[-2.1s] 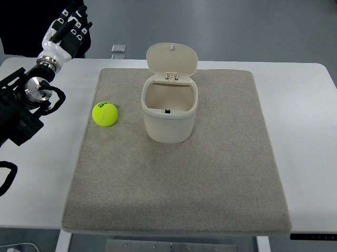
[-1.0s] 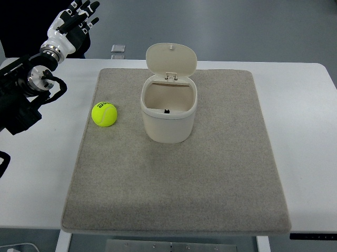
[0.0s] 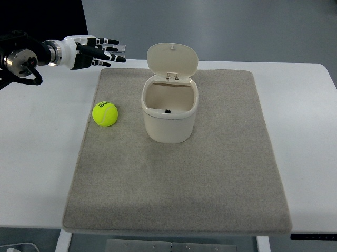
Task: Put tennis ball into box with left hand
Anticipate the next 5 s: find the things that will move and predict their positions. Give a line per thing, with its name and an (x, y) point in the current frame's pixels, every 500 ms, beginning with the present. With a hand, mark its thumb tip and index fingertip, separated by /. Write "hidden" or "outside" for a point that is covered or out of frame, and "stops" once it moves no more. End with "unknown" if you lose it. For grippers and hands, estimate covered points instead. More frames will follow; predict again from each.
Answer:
black and white robot hand: (125, 60)/(118, 43) (107, 66)/(102, 43) (102, 79)/(100, 51) (101, 95)/(100, 66) (103, 110)/(103, 81) (101, 117)/(102, 86) (106, 120)/(107, 88) (109, 123)/(110, 92) (111, 120)/(111, 88) (113, 120)/(115, 88) (112, 126)/(115, 94)
bystander's hand: outside outside outside outside outside outside outside (60, 17)/(65, 23) (64, 18)/(68, 23) (55, 20)/(59, 25) (52, 17)/(57, 20)

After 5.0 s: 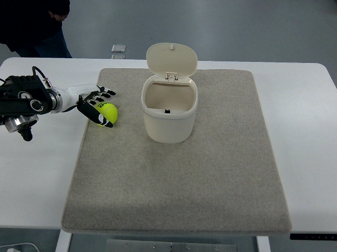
yellow tennis ball: (105, 114) (105, 114) (105, 110) (107, 98) (132, 68) (161, 33) (190, 1) (190, 47) (182, 79) (170, 87) (160, 88)
black and white robot hand: (112, 126)/(115, 94) (113, 126)/(115, 95) (115, 118)/(117, 100) (118, 101)/(118, 88) (142, 69)/(145, 61) (169, 34)/(176, 30) (196, 1)/(208, 0) (197, 48)/(209, 33) (190, 83)/(199, 67) (179, 92)/(186, 77) (172, 88)/(178, 70)
bystander's hand: (52, 17)/(57, 20) (56, 15)/(60, 19) (59, 16)/(62, 20) (59, 17)/(63, 20) outside outside outside outside (58, 11)/(62, 14) stops

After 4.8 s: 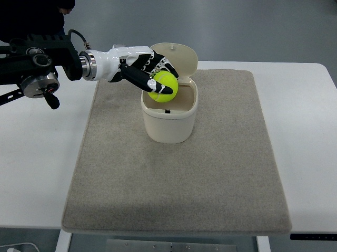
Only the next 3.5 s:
yellow tennis ball: (163, 87) (157, 90) (175, 112) (179, 118) stops
black and white robot hand: (172, 91)/(178, 77) (171, 83)/(179, 62) (180, 85)/(188, 67) (185, 24)/(193, 14) (117, 2)/(111, 0) (73, 0)/(61, 0) (54, 8)/(42, 6) (68, 18)/(56, 16)

